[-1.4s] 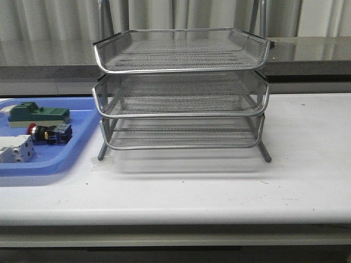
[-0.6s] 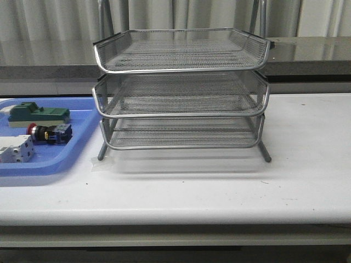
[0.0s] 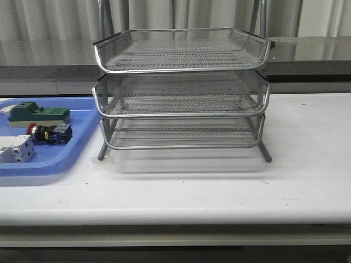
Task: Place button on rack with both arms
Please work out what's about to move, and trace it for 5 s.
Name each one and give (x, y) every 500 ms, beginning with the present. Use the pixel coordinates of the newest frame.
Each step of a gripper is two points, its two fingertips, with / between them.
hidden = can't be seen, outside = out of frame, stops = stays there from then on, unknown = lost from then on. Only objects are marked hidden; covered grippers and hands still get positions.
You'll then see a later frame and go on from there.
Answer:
silver mesh tray: (181, 95) (181, 95) (181, 95) (181, 95) (181, 95) (181, 95) (181, 95) (179, 99) (180, 112) (180, 117) (180, 117)
robot's right gripper: outside outside outside (314, 90)/(337, 108) (258, 86)/(274, 103) (238, 106)/(253, 122) (233, 107)/(244, 119) (233, 115)/(240, 124) (253, 150)/(261, 161) (244, 151)/(270, 178) (253, 195)/(285, 218)

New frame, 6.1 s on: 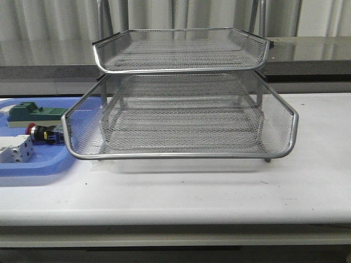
robot's left gripper: outside outside outside outside outside outside outside outside outside (20, 66)/(37, 77) (54, 109)/(63, 121)

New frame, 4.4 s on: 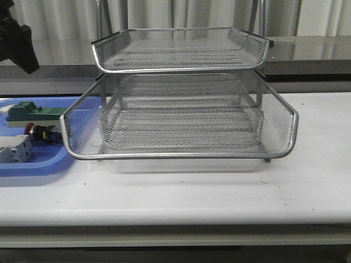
red-capped push button: (49, 134) (49, 134) (49, 134) (49, 134) (48, 130) (43, 103) (44, 57) (53, 27) (82, 42) (124, 87) (166, 132)
robot's left gripper: (10, 58)/(31, 68) (50, 101)/(60, 114) (53, 119)/(61, 132) (55, 133)/(62, 148) (53, 137)/(57, 145) (54, 108)/(57, 114) (34, 45)/(39, 51) (22, 11)/(26, 16) (137, 41)/(140, 45) (181, 96)/(187, 105) (181, 93)/(191, 105)

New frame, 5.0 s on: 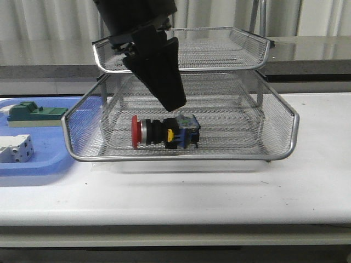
robot's left gripper: (181, 93)/(191, 105) (120, 41)/(129, 48) outside outside outside outside outside stops
robot's right gripper: outside outside outside outside outside outside outside outside outside (231, 179)/(231, 179) (176, 208)/(176, 208)

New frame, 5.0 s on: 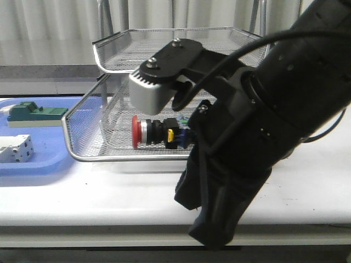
red-capped push button: (166, 132) (168, 112) (169, 107) (170, 102) (171, 98) stops
silver mesh tray: (180, 118) (181, 105) (181, 101) (181, 98) stops
robot's right gripper: (176, 208)/(176, 208) (166, 152)/(166, 152) (172, 125)/(172, 125) (213, 63)/(213, 63) outside outside outside outside outside outside outside

